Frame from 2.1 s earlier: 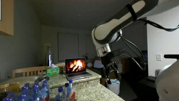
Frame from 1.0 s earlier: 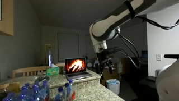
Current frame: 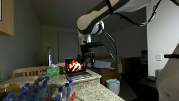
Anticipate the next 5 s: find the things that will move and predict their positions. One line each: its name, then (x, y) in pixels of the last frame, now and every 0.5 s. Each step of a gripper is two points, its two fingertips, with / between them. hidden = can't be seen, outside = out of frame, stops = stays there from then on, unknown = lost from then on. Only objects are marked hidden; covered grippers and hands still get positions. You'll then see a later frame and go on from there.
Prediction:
gripper: (92, 65)/(83, 69) (87, 62)/(80, 65) (77, 70)/(72, 72) (76, 78)/(71, 79) (74, 83)/(69, 85) (75, 79)/(69, 80) (75, 79)/(69, 80) (74, 81)/(71, 82) (73, 81)/(71, 82) (72, 79)/(71, 80) (73, 78)/(70, 79)

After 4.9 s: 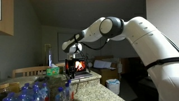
clear water bottle with blue cap: (70, 92) (70, 92) (70, 92) (70, 92) (69, 92) (76, 88) (98, 77) (102, 78) (101, 80) (97, 80) (95, 80)
gripper: (74, 79)/(71, 79) (72, 77)/(66, 79) (72, 78)/(65, 80) (71, 81)/(66, 83) (70, 82)/(67, 83) (77, 79)/(74, 79) (98, 69)/(96, 70) (109, 68)/(108, 69) (102, 73)/(100, 73) (99, 72)/(96, 72) (97, 72)/(94, 72)

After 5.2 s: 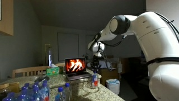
clear water bottle with blue cap: (95, 80) (97, 81) (98, 81) stops
gripper: (97, 73)/(94, 73) (98, 73)/(96, 73) (99, 73)/(97, 73) (99, 73)/(97, 73) (100, 73)/(97, 73) (100, 74)/(98, 74) (100, 75)/(98, 75) (102, 74)/(96, 74) (101, 69)/(95, 70) (92, 63)/(86, 64) (80, 67)/(74, 69)

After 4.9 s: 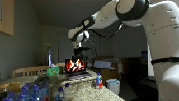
clear water bottle with blue cap: (67, 95) (67, 95) (67, 95) (67, 95) (67, 95) (67, 95) (67, 95) (67, 95) (68, 95) (68, 95) (71, 90)
gripper: (82, 65)/(76, 67) (74, 71)/(70, 74) (65, 77)/(62, 80) (66, 78)/(66, 80) (68, 79)/(69, 80) (67, 81)/(69, 82) (67, 83)/(69, 84) (67, 84)/(70, 85) (68, 86)/(69, 87) (68, 86)/(69, 86) (70, 82)/(70, 83)

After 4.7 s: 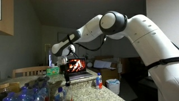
clear water bottle with blue cap: (68, 95) (73, 86) (81, 83) (88, 80) (90, 79) (91, 79) (94, 79) (95, 80) (94, 81) (93, 81) (93, 82)
gripper: (69, 85)/(69, 86) (73, 78)/(72, 79) (83, 72)/(81, 73) (90, 73)/(87, 73) (92, 71)/(90, 71) (92, 71)/(90, 71) (97, 72)/(95, 72) (96, 74)/(95, 74) (95, 74)/(93, 74) stops

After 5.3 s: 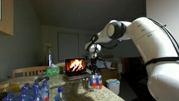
gripper: (94, 75)/(93, 75) (96, 75)/(94, 75) (96, 75)/(94, 75) (96, 75)/(94, 75) (95, 75)/(93, 75) (95, 76)/(93, 76) (95, 76)/(93, 76) (95, 76)/(93, 76) (96, 75)/(92, 76) (96, 74)/(92, 75) (94, 67)/(90, 68)

